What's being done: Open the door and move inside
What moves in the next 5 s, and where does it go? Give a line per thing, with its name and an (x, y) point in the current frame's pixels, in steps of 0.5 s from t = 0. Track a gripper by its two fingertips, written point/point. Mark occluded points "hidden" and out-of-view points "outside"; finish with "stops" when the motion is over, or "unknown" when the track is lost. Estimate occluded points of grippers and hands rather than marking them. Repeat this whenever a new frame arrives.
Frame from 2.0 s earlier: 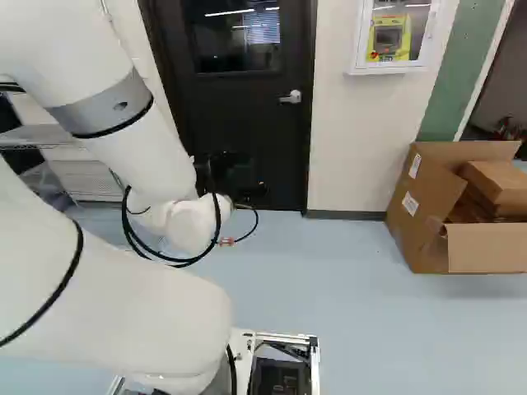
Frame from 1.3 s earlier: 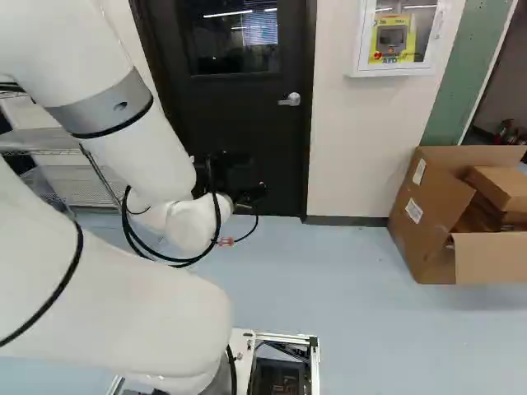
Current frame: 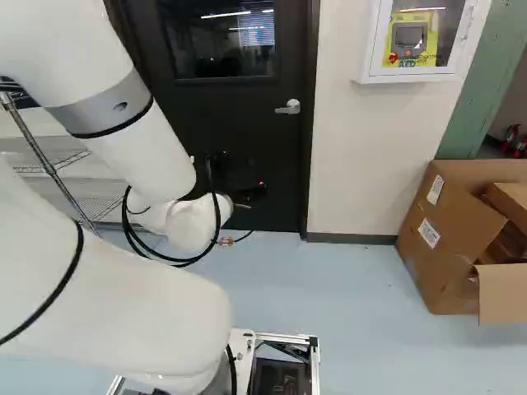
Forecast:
dark door with window and silver lever handle: (226, 108) (223, 111) (220, 114) (216, 118) (212, 121) (207, 125) stops
black robot gripper: (255, 174)/(245, 174) (255, 174)/(245, 174) (255, 174)/(245, 174) (255, 174)/(245, 174) (255, 174)/(245, 174) (255, 174)/(245, 174) (255, 174)/(245, 174) (256, 167)/(246, 167) (257, 158)/(247, 158) (258, 149)/(248, 149) (260, 138)/(250, 138)

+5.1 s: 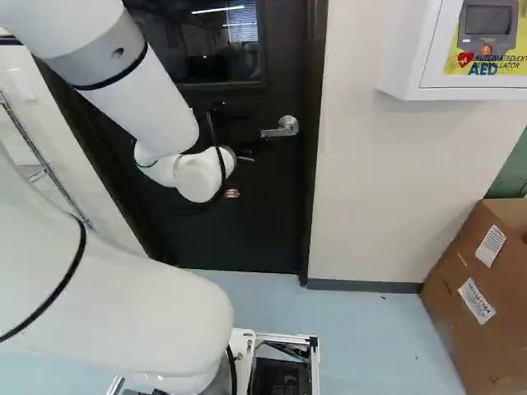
black robot gripper: (260, 136)/(250, 136) (263, 126)/(253, 126) (267, 119)/(257, 119) (270, 126)/(260, 126) (272, 133)/(263, 133) (274, 139)/(265, 139) (276, 148)/(267, 148) (279, 155)/(269, 155) (281, 160)/(272, 160) (280, 159)/(271, 159) (278, 154)/(269, 154)

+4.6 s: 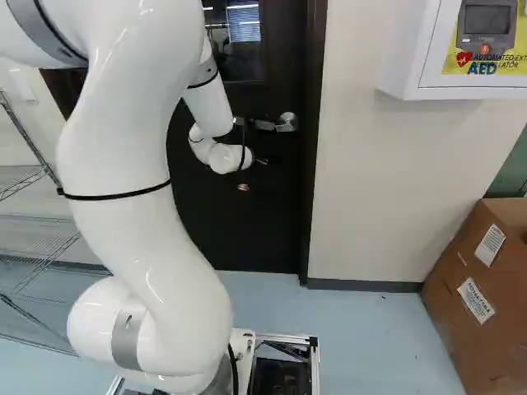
dark door with window and silver lever handle: (203, 125) (203, 123) (202, 121) (200, 119) (199, 118) (199, 117) (197, 116) stops
black robot gripper: (280, 158)/(271, 158) (277, 153)/(268, 153) (274, 148)/(266, 148) (272, 145)/(264, 145) (267, 144)/(259, 144) (255, 142)/(247, 142) (244, 139)/(236, 139) (239, 138)/(231, 138) (237, 138)/(229, 138) (241, 140)/(232, 140) (246, 142)/(238, 142)

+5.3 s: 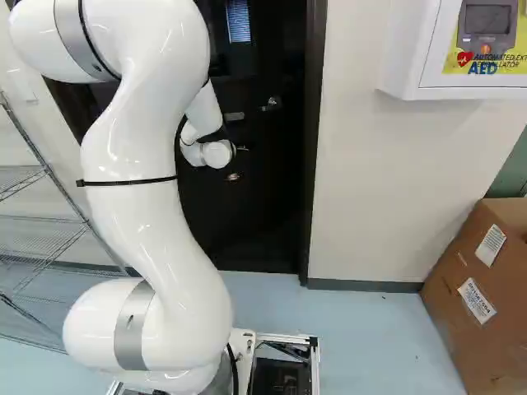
dark door with window and silver lever handle: (194, 114) (194, 114) (194, 114) (194, 114) (194, 114) (195, 115) (196, 116) (197, 117) (200, 119) (202, 123) (203, 127)
black robot gripper: (251, 143)/(243, 143) (257, 146)/(249, 146) (263, 151)/(254, 151) (268, 156)/(259, 156) (269, 160)/(260, 160) stops

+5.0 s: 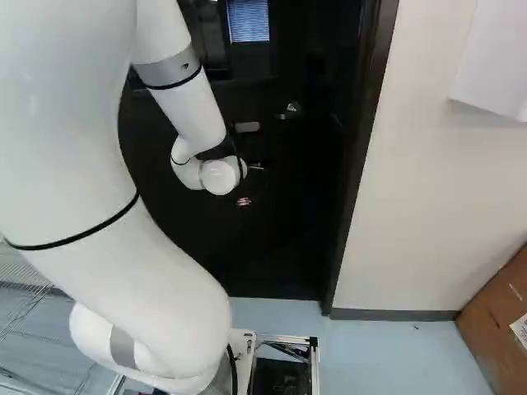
dark door with window and silver lever handle: (203, 127) (206, 131) (207, 134) (207, 134) (207, 134) (203, 131) (196, 128) (187, 125) (179, 123) (169, 122) (159, 121)
black robot gripper: (268, 160)/(259, 160) (268, 160)/(259, 160) (268, 160)/(259, 160) (268, 159)/(259, 159) (266, 157)/(257, 157) (259, 156)/(250, 156) (249, 152)/(240, 152) (241, 150)/(232, 150) (232, 147)/(223, 147) (223, 145)/(215, 145) (213, 143)/(205, 143)

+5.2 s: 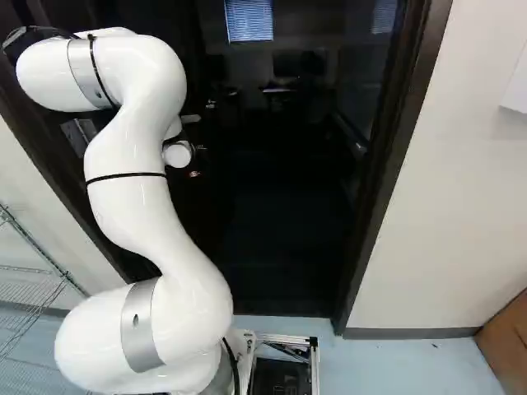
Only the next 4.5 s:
dark door with window and silver lever handle: (155, 121) (147, 121) (139, 121) (132, 121) (127, 121) (124, 122) (121, 122) stops
black robot gripper: (209, 142)/(202, 142) (202, 141)/(195, 141) (196, 140)/(188, 140) (190, 139)/(183, 139) (195, 139)/(187, 139) (202, 140)/(194, 140) (210, 140)/(203, 140) (219, 141)/(211, 141) (229, 142)/(221, 142) (238, 142)/(230, 142)

